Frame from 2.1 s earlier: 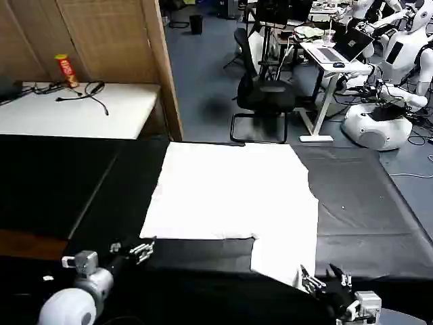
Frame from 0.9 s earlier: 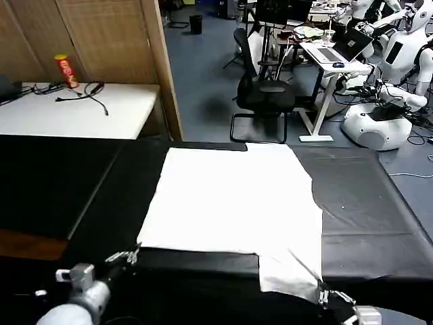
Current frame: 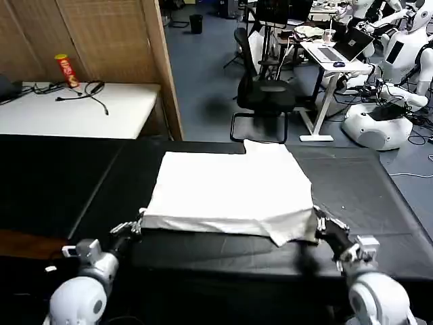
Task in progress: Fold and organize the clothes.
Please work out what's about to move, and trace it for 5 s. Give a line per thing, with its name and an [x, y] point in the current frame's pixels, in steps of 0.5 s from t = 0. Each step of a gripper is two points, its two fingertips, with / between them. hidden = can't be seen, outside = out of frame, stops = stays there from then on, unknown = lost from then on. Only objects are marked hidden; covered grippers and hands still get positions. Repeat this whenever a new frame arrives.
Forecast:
white T-shirt: [234, 193] [234, 189] [234, 189] [234, 190] [233, 191] [229, 199] [223, 215] [219, 219] stops
left gripper: [141, 213]/[145, 211] [146, 205]/[149, 204] [138, 202]/[155, 203] [134, 208]/[154, 210] [140, 219]/[149, 218] [137, 234]/[140, 232] [122, 254]/[126, 252] [99, 252]/[128, 254] [111, 194]/[137, 198] [128, 179]/[151, 179] [137, 175]/[158, 175]
right gripper: [313, 207]/[317, 207] [303, 192]/[306, 192] [296, 194]/[311, 193] [300, 206]/[317, 204] [308, 220]/[317, 220] [313, 237]/[317, 238] [315, 258]/[319, 259] [304, 255]/[332, 250] [304, 195]/[329, 190] [283, 175]/[300, 172] [274, 173]/[286, 168]

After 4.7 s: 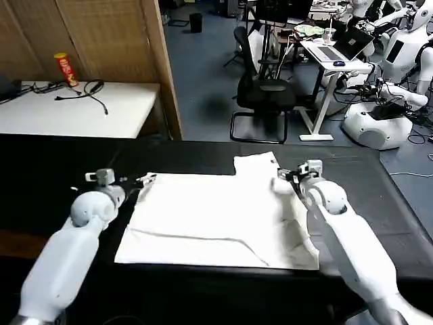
white T-shirt: [219, 219] [219, 219] [219, 218] [220, 217] [217, 218] [217, 228] [218, 232] stops
left gripper: [135, 175]/[157, 175] [139, 175]/[159, 175] [143, 173]/[157, 173] [147, 170]/[152, 169] [136, 178]/[139, 176] [130, 201]/[133, 199] [129, 220]/[133, 219] [124, 224]/[136, 225] [118, 224]/[140, 229] [120, 221]/[141, 225] [127, 216]/[140, 217]
right gripper: [277, 172]/[290, 170] [271, 173]/[284, 167] [272, 170]/[282, 164] [279, 164]/[283, 162] [287, 170]/[290, 168] [295, 192]/[299, 191] [296, 212]/[300, 212] [295, 217]/[306, 214] [293, 218]/[312, 213] [290, 214]/[308, 209] [287, 207]/[298, 203]

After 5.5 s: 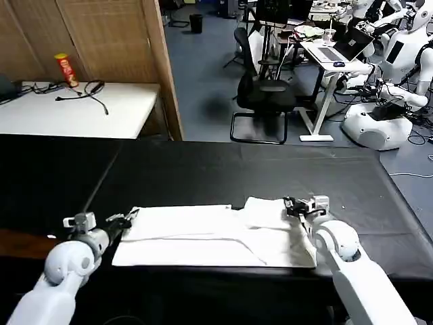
white T-shirt: [218, 235] [221, 231] [223, 229] [223, 229] [221, 229] [202, 226] [177, 222] [190, 222] [200, 224] [205, 225] [205, 225]
left gripper: [134, 211]/[139, 209] [142, 202]/[146, 200] [135, 196]/[150, 195] [129, 205]/[146, 204] [133, 216]/[142, 215] [119, 212]/[123, 210] [101, 207]/[105, 205] [157, 208]/[163, 206] [200, 209]/[205, 207] [218, 207]/[227, 206] [211, 200]/[229, 200]
right gripper: [283, 199]/[288, 198] [292, 200]/[296, 198] [292, 199]/[308, 197] [293, 196]/[317, 195] [295, 195]/[321, 193] [294, 193]/[320, 190] [293, 195]/[320, 192] [299, 200]/[327, 198] [300, 205]/[328, 203] [292, 208]/[319, 206] [277, 211]/[302, 205]

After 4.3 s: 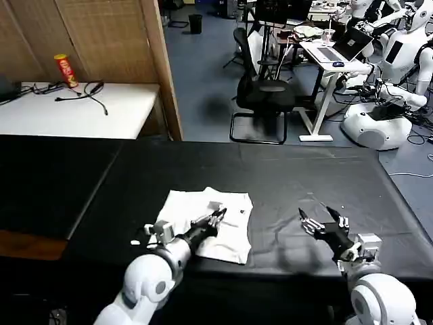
white T-shirt: [205, 225] [205, 225] [205, 225] [205, 225] [205, 225] [205, 225] [205, 225] [172, 216] [120, 199] [112, 194] [143, 203]
left gripper: [221, 209]/[227, 208] [214, 203]/[229, 202] [207, 196]/[231, 197] [162, 199]/[191, 199] [158, 200]/[183, 200] [160, 209]/[180, 207] [162, 213]/[172, 211] [132, 202]/[137, 199] [96, 187]/[101, 185] [113, 183]/[122, 182] [141, 184]/[158, 187]
right gripper: [298, 207]/[326, 206] [283, 210]/[309, 205] [267, 212]/[292, 205] [230, 211]/[253, 200] [239, 206]/[260, 194] [265, 194]/[290, 187] [269, 192]/[294, 186] [271, 193]/[296, 187] [272, 195]/[297, 189] [261, 201]/[286, 195] [235, 210]/[258, 203]

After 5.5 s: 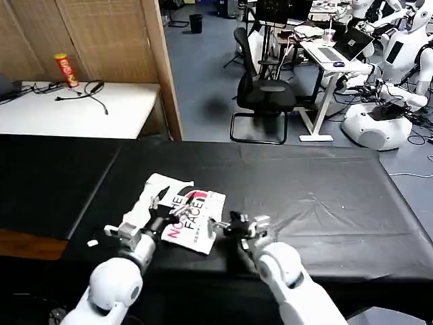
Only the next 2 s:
white T-shirt: [173, 213] [188, 211] [203, 209] [214, 207] [214, 207]
left gripper: [169, 186]/[195, 192] [160, 191]/[187, 195] [150, 196]/[179, 199] [140, 208]/[171, 209] [128, 246]/[162, 246]
right gripper: [209, 218]/[231, 212] [228, 212]/[251, 205] [247, 206]/[271, 197] [267, 210]/[293, 200] [290, 250]/[321, 244]

